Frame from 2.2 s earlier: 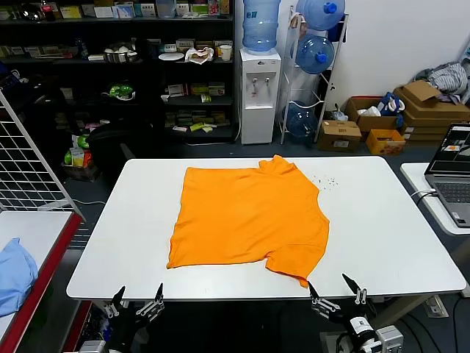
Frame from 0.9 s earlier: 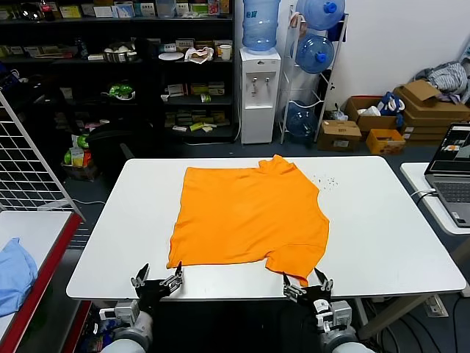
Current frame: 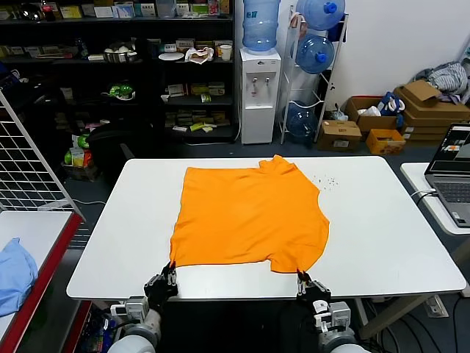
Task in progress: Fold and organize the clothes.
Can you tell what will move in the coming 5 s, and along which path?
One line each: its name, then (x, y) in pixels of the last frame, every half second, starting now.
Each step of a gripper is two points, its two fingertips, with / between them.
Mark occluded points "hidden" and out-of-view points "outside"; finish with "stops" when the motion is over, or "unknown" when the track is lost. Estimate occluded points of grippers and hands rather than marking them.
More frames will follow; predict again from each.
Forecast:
orange T-shirt: (249, 216) (250, 224) (251, 231) (251, 225) (250, 216) stops
robot's left gripper: (172, 264)/(176, 264) (168, 269)/(169, 269) (166, 277)/(168, 277) (167, 252)/(169, 251) (168, 223)/(170, 223) (162, 220)/(175, 219) (155, 239)/(182, 237) (159, 246)/(185, 244) (163, 246)/(185, 244) (172, 246)/(179, 245) (173, 245)/(175, 245)
robot's right gripper: (300, 264)/(298, 264) (312, 271)/(310, 271) (316, 271)/(313, 272) (306, 229)/(303, 229) (294, 206)/(291, 206) (303, 202)/(286, 204) (329, 221)/(302, 225) (334, 231)/(308, 235) (329, 233)/(311, 234) (322, 235)/(319, 236) (325, 232)/(323, 232)

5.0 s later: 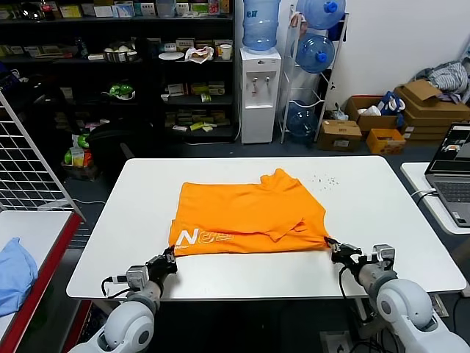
orange T-shirt: (249, 217) (249, 228) (253, 243) (255, 249) stops
robot's left gripper: (172, 245)/(174, 245) (165, 252)/(167, 251) (170, 277)/(173, 277) (159, 265)/(179, 264) (157, 219)/(182, 217) (164, 201)/(188, 199) (170, 206)/(193, 204) (176, 208)/(196, 207) (187, 208)/(193, 208) (186, 205)/(187, 205) (183, 212)/(185, 212)
robot's right gripper: (326, 232)/(324, 232) (337, 256)/(335, 256) (345, 274)/(341, 274) (348, 235)/(327, 237) (328, 179)/(303, 179) (300, 181)/(277, 180) (296, 190)/(274, 190) (290, 193)/(276, 193) (284, 190)/(282, 190) (290, 187)/(288, 187) (306, 202)/(304, 202)

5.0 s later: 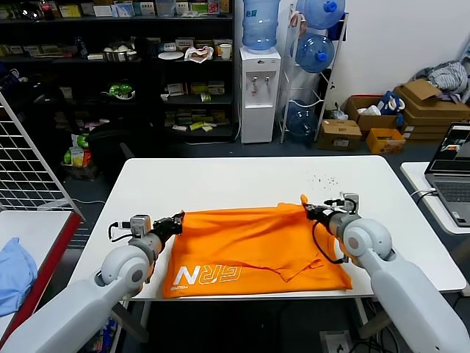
orange T-shirt: (257, 251) (259, 258) (260, 264) (261, 267) (262, 267) (263, 267) (259, 266) (230, 263) (193, 261) (156, 258) (181, 258)
robot's left gripper: (183, 212)/(185, 212) (186, 234)/(188, 234) (179, 248)/(189, 249) (165, 256)/(191, 258) (163, 264)/(190, 266) (173, 267)/(188, 269) (179, 266)/(181, 267) (144, 249)/(147, 250) (80, 243)/(83, 243) (90, 241)/(93, 241) (164, 241)/(166, 240)
robot's right gripper: (306, 202)/(304, 202) (315, 220)/(313, 220) (320, 230)/(308, 231) (331, 233)/(304, 236) (334, 235)/(306, 238) (335, 235)/(307, 238) (335, 236)/(307, 238) (325, 233)/(298, 235) (320, 233)/(294, 235) (323, 236)/(296, 238) (323, 241)/(296, 242)

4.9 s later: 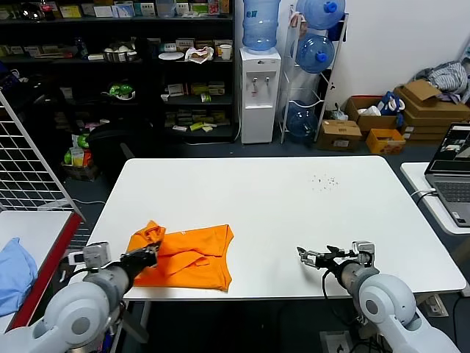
orange T-shirt: (180, 258) (187, 259) (188, 259) (189, 259) (189, 259) (189, 259) (189, 259) (189, 257) (180, 249) (145, 234) (135, 226)
robot's left gripper: (157, 242)/(159, 241) (196, 243)/(198, 243) (206, 242)/(212, 241) (177, 238)/(199, 235) (142, 244)/(168, 243) (136, 250)/(161, 251) (145, 253)/(160, 255) (154, 251)/(156, 251) (154, 232)/(156, 232) (118, 206)/(120, 206) (80, 198)/(82, 198)

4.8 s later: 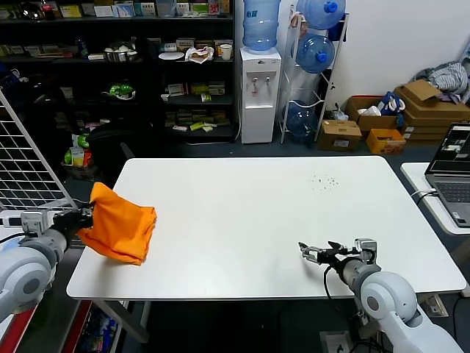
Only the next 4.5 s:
orange T-shirt: (117, 227) (154, 226) (191, 226) (228, 225) (249, 226) (262, 228) stops
robot's left gripper: (92, 199)/(94, 199) (85, 201)/(88, 200) (182, 209)/(184, 208) (260, 208)/(262, 207) (290, 211)/(292, 211) (295, 210)/(300, 209) (276, 203)/(298, 200) (185, 199)/(212, 201) (134, 234)/(165, 238) (126, 258)/(160, 262)
robot's right gripper: (325, 236)/(299, 237) (326, 236)/(299, 237) (330, 238)/(303, 237) (337, 236)/(309, 234) (344, 234)/(315, 232) (347, 234)/(318, 233) (361, 228)/(330, 228) (380, 215)/(347, 218) (389, 229)/(353, 234) (394, 251)/(358, 255)

